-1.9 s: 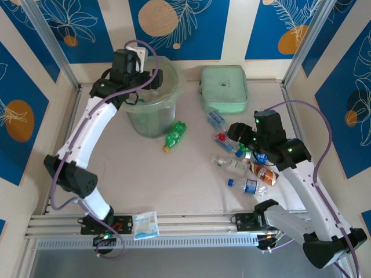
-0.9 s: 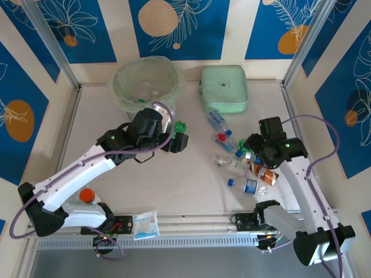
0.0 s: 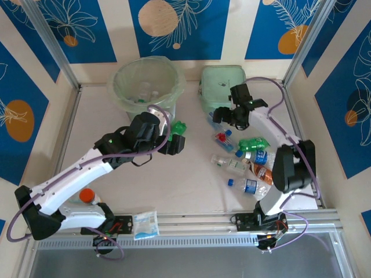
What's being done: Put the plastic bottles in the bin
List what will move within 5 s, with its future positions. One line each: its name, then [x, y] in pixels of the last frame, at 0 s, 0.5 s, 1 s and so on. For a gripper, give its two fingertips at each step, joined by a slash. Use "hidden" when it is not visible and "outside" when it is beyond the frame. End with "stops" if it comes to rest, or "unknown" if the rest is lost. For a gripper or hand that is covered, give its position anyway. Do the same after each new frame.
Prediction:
clear square bottle with pale blue label: [218, 122] [216, 121] [211, 120] [210, 114] [210, 103] [191, 65] [170, 62] [160, 71] [152, 81] stops
robot's left gripper: [162, 133]/[182, 139] [160, 134]/[180, 140] [159, 134]/[179, 140] [157, 134]/[177, 140] [153, 132]/[173, 138] [152, 138]/[172, 143] [152, 140]/[172, 145] [152, 140]/[172, 145] [172, 141]/[191, 152] [210, 155]/[221, 173] [219, 158]/[225, 177]
robot's right gripper: [218, 120]/[235, 123] [212, 122]/[226, 122] [208, 127]/[220, 126] [206, 128]/[216, 127] [208, 116]/[219, 115] [194, 78]/[206, 77] [167, 76]/[179, 75] [162, 75]/[179, 75] [204, 92]/[222, 93] [248, 136]/[265, 145] [249, 138]/[265, 148]

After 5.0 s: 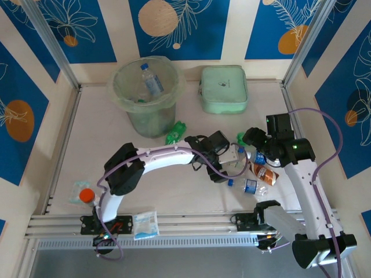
clear bottle with white label: [231, 165] [231, 165] [232, 165] [232, 158] [224, 128] [182, 76] [143, 62] [141, 86] [143, 93] stops
robot's left gripper: [219, 158]/[225, 177] [222, 158]/[225, 176] [221, 161]/[224, 174] [217, 164]/[219, 172] [211, 144]/[215, 153] [166, 75]/[175, 79] [133, 74]/[142, 75] [126, 84]/[144, 84] [127, 79]/[146, 80] [163, 124]/[178, 132] [169, 133]/[183, 140]
robot's right gripper: [249, 138]/[265, 148] [251, 139]/[267, 150] [251, 140]/[267, 151] [252, 140]/[267, 150] [254, 138]/[268, 149] [249, 139]/[263, 150] [246, 140]/[260, 150] [246, 139]/[260, 149] [253, 137]/[268, 149] [267, 134]/[279, 148] [266, 134]/[278, 148]

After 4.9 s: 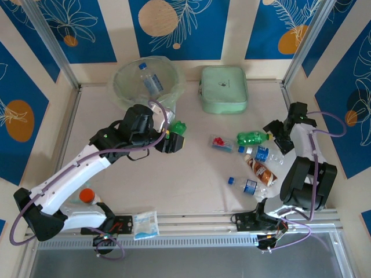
green bottle with yellow cap: [254, 138] [254, 138] [252, 136] [251, 134] [237, 117] [204, 88] [177, 73] [165, 87] [162, 97] stops
robot's left gripper: [169, 133]/[183, 140] [169, 134]/[183, 141] [168, 134]/[182, 141] [166, 133]/[180, 140] [156, 129]/[172, 135] [145, 134]/[162, 138] [148, 144]/[162, 146] [149, 150]/[167, 154] [160, 150]/[174, 155] [162, 149]/[174, 156] [161, 146]/[170, 151]
robot's right gripper: [268, 134]/[280, 148] [255, 127]/[266, 140] [247, 129]/[257, 141] [248, 133]/[256, 143] [242, 117]/[252, 126] [198, 77]/[211, 82] [165, 63]/[178, 65] [161, 64]/[179, 66] [193, 88]/[212, 90] [232, 125]/[250, 131] [237, 130]/[254, 137]

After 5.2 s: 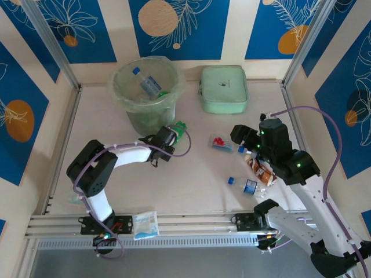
clear bottle with red flower label: [225, 144] [225, 144] [225, 144] [225, 144] [225, 144] [225, 144] [225, 144] [225, 144] [223, 146] [217, 152] [215, 161]
green bottle with yellow cap: [175, 135] [182, 137] [192, 122] [168, 85] [139, 69] [143, 79] [158, 87] stops
robot's left gripper: [162, 147]/[169, 151] [170, 150]/[174, 153] [184, 150]/[189, 154] [165, 111]/[172, 115] [135, 94]/[142, 94] [126, 95]/[142, 92] [132, 97]/[147, 96] [161, 127]/[174, 131] [163, 130]/[175, 133] stops
robot's right gripper: [237, 130]/[254, 137] [238, 131]/[255, 138] [248, 131]/[264, 139] [247, 131]/[262, 139] [237, 136]/[253, 143] [237, 137]/[252, 143] [238, 135]/[256, 145] [238, 131]/[255, 141] [219, 133]/[236, 140] [207, 148]/[226, 150] [204, 154]/[224, 154]

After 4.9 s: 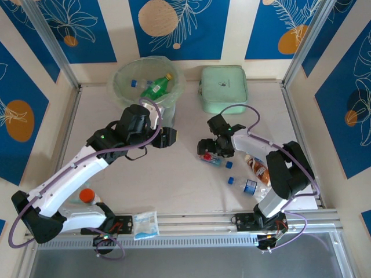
clear bottle with red flower label: [214, 159] [217, 166] [220, 169] [219, 160] [217, 147] [214, 134] [183, 80] [164, 80] [152, 93] stops
robot's left gripper: [163, 131]/[175, 134] [163, 131]/[175, 134] [163, 131]/[175, 134] [162, 130]/[175, 133] [161, 131]/[174, 133] [156, 130]/[169, 132] [131, 131]/[144, 130] [129, 134]/[142, 133] [139, 134]/[151, 134] [189, 146]/[201, 156] [226, 171]/[233, 189]
robot's right gripper: [203, 152]/[223, 153] [208, 162]/[228, 162] [209, 172]/[229, 171] [214, 168]/[228, 167] [215, 169]/[228, 168] [210, 146]/[222, 146] [180, 83]/[193, 83] [152, 69]/[167, 70] [159, 71]/[177, 74] [235, 102]/[253, 110] [265, 140]/[280, 154]

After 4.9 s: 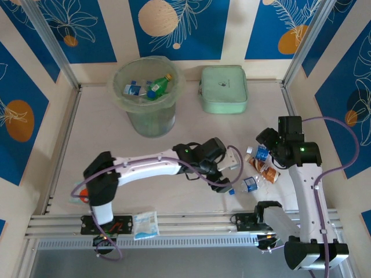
round clear bottle with blue cap and label: [248, 185] [248, 185] [249, 185] [248, 184] [244, 176] [230, 169] [217, 136] [189, 85] [161, 62] [148, 63] [147, 70]
robot's left gripper: [222, 169]/[229, 186] [234, 183]/[237, 198] [233, 186]/[236, 197] [233, 185]/[234, 191] [229, 177]/[231, 183] [211, 174]/[213, 181] [201, 147]/[205, 153] [172, 99]/[178, 103] [149, 80]/[155, 82] [140, 83]/[146, 84] [135, 84]/[141, 85]
robot's right gripper: [264, 139]/[279, 154] [267, 141]/[281, 157] [268, 142]/[280, 158] [269, 142]/[280, 158] [268, 142]/[280, 157] [266, 139]/[278, 155] [256, 138]/[269, 151] [251, 138]/[265, 150] [249, 139]/[262, 151] stops

